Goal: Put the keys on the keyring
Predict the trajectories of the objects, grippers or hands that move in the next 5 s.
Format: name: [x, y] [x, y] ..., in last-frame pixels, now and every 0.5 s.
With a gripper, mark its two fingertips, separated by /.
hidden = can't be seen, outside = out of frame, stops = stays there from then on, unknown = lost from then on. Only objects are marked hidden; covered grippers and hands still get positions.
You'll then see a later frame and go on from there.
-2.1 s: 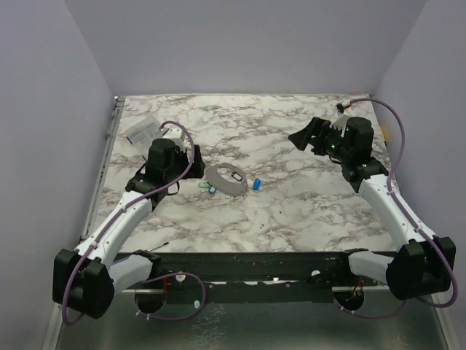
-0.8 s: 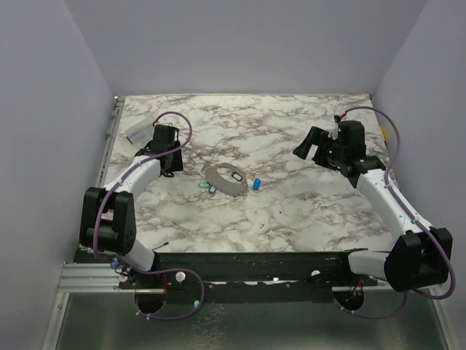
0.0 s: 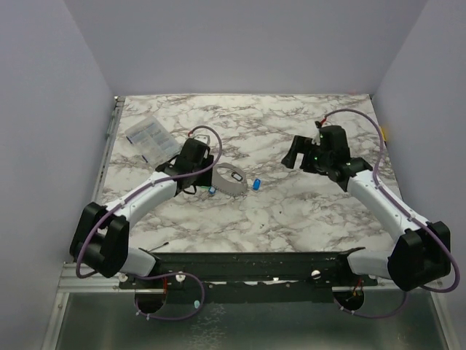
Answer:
metal keyring plate with tagged keys: [227, 179] [227, 179] hidden hidden hidden hidden [234, 188] [240, 194] [251, 192] [256, 191] [257, 190]
robot's left gripper: [196, 177]/[209, 178] [226, 191]/[238, 191] [240, 191]/[248, 191] [241, 191]/[247, 191] [244, 190]/[244, 190] [242, 184]/[242, 184] [239, 178]/[239, 178] [246, 180]/[246, 180] [251, 173]/[251, 173] [255, 168]/[255, 168] [257, 169]/[257, 169]
robot's right gripper: [283, 161]/[305, 165] [277, 168]/[300, 168] [284, 166]/[309, 168] [284, 168]/[309, 169] [284, 169]/[308, 170] [280, 169]/[304, 170] [271, 167]/[289, 160] [268, 177]/[277, 161] [268, 180]/[275, 163] [258, 184]/[265, 167] [254, 181]/[258, 170]

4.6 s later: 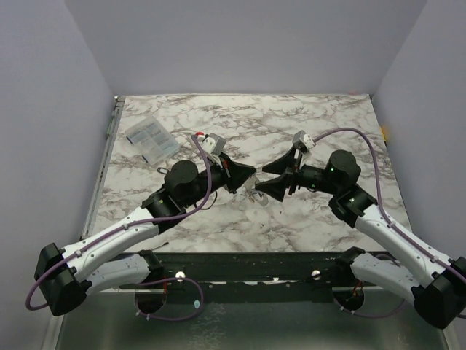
metal keyring plate with tagged keys: [256, 191] [257, 190] [259, 188] [256, 189] [254, 190] [259, 190] [262, 190] [263, 193] [263, 195] [260, 201] [258, 214]
robot's left gripper: [255, 168]/[255, 168] [257, 169]/[257, 169] [258, 170]/[258, 170] [257, 169]/[257, 169] [257, 171]/[257, 171] [259, 171]/[259, 171] [260, 172]/[260, 172] [256, 171]/[265, 181] [243, 164]/[254, 177] [245, 177]/[251, 187] [248, 184]/[252, 193]
robot's right gripper: [256, 185]/[262, 168] [254, 180]/[258, 169] [253, 176]/[256, 169] [253, 174]/[253, 173] [253, 175]/[254, 171] [252, 178]/[255, 169] [252, 178]/[253, 175] [255, 178]/[255, 176] [254, 188]/[255, 186] [257, 192]/[258, 189] [262, 216]/[262, 213]

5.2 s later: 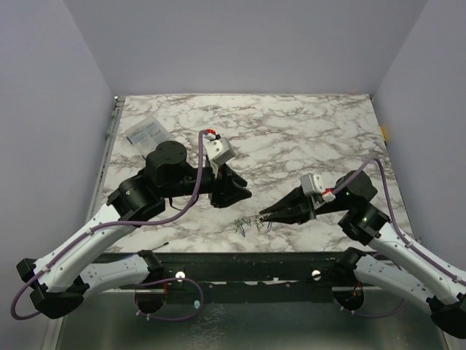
metal keyring plate with tagged keys: [256, 220] [260, 213] [265, 202] [272, 197] [276, 197] [277, 198] [276, 202] [275, 204] [274, 205] [274, 209] [272, 214]
robot's left gripper: [248, 184]/[252, 194] [248, 183]/[252, 194] [242, 183]/[251, 200] [241, 173]/[252, 189] [245, 169]/[256, 185] [257, 177]/[267, 193] [259, 172]/[268, 183] [260, 170]/[269, 181] [249, 166]/[258, 174] [258, 180]/[264, 191] [267, 185]/[271, 193]
robot's right gripper: [260, 216]/[259, 213] [253, 205]/[252, 202] [256, 185]/[257, 182] [265, 178]/[267, 176] [270, 178]/[272, 176] [271, 178]/[273, 176] [269, 181]/[271, 180] [268, 183]/[269, 181] [267, 187]/[268, 185] [266, 189]/[267, 187] [263, 195]/[264, 193]

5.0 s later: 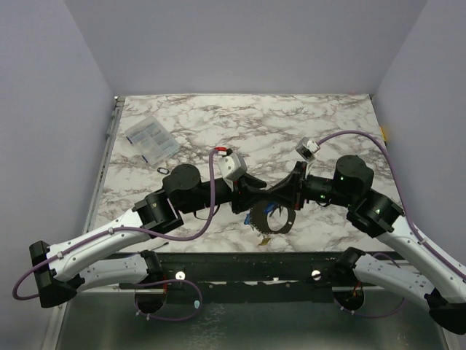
metal keyring plate with tagged keys: [272, 214] [272, 215] [272, 214] [261, 206] [262, 206] [264, 205] [261, 206] [256, 208] [250, 209] [256, 209] [254, 208]
robot's left gripper: [268, 185]/[271, 193] [270, 188]/[271, 190] [271, 189]/[271, 189] [268, 187]/[268, 187] [266, 185]/[266, 185] [265, 184]/[265, 184] [262, 186]/[262, 186] [256, 191]/[256, 191] stops
robot's right gripper: [263, 195]/[264, 193] [262, 197]/[263, 196] [263, 199]/[264, 195] [259, 212]/[263, 200] [258, 203]/[261, 195] [260, 196]/[261, 193] [259, 206]/[267, 180] [256, 204]/[262, 179] [253, 206]/[257, 186] [250, 204]/[252, 191] [248, 201]/[249, 194]

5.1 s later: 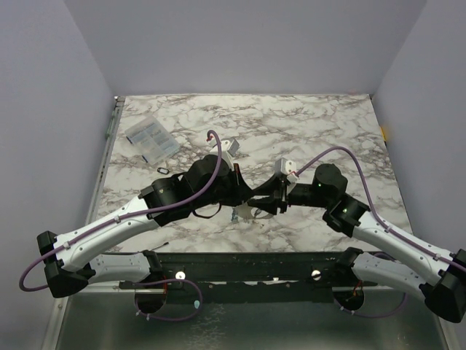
metal keyring plate with tagged keys: [254, 208] [250, 209] [250, 206] [242, 205] [242, 205] [245, 208] [248, 208] stops
robot's left gripper: [254, 193]/[254, 193] [253, 193]/[253, 193] [253, 194]/[253, 194] [252, 194]/[252, 194] [251, 194]/[251, 194] [252, 195]/[252, 195] [252, 194]/[252, 194] [251, 194]/[251, 194] [246, 191]/[255, 192] [244, 190]/[255, 191] [247, 193]/[251, 194]

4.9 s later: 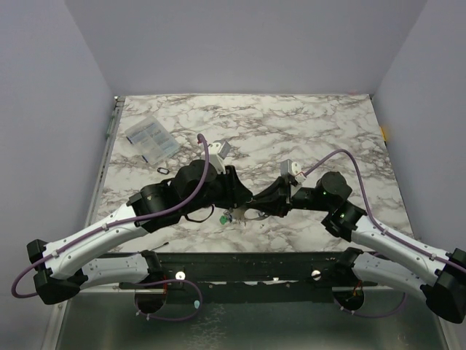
metal keyring plate with tagged keys: [249, 211] [249, 210] [250, 213] [251, 216] [245, 210] [247, 209] [252, 208] [264, 205] [273, 205] stops
robot's left gripper: [246, 193]/[252, 194] [251, 193]/[251, 193] [251, 196]/[251, 196] [251, 196]/[251, 196] [251, 196]/[251, 196] [250, 193]/[253, 194] [212, 178]/[239, 182] [171, 170]/[197, 167] [159, 178]/[173, 175] [162, 174]/[171, 172] [167, 170]/[172, 169]
robot's right gripper: [247, 203]/[247, 200] [246, 203]/[246, 201] [245, 210]/[246, 192] [245, 207]/[245, 196] [244, 203]/[245, 201] [245, 204]/[245, 203] [251, 199]/[251, 198] [264, 191]/[265, 190] [271, 193]/[272, 192] stops

